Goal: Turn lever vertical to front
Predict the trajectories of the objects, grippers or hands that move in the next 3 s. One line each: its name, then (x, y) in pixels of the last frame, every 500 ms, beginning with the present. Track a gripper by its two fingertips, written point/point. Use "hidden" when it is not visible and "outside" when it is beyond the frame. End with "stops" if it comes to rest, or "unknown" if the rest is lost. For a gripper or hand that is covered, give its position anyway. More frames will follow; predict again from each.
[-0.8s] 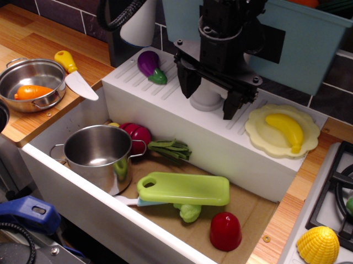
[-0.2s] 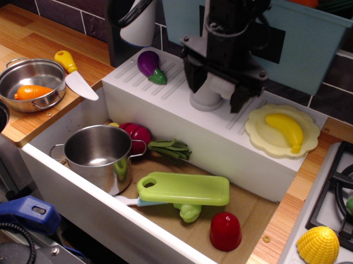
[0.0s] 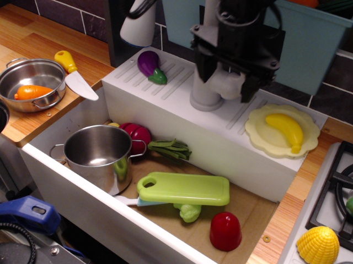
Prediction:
black robot gripper: (205, 82)/(244, 102) (220, 72)/(258, 91) (229, 67)/(261, 83) (231, 71)/(250, 80) (231, 75)/(243, 80) (225, 87)/(237, 92) (212, 112)/(223, 117)

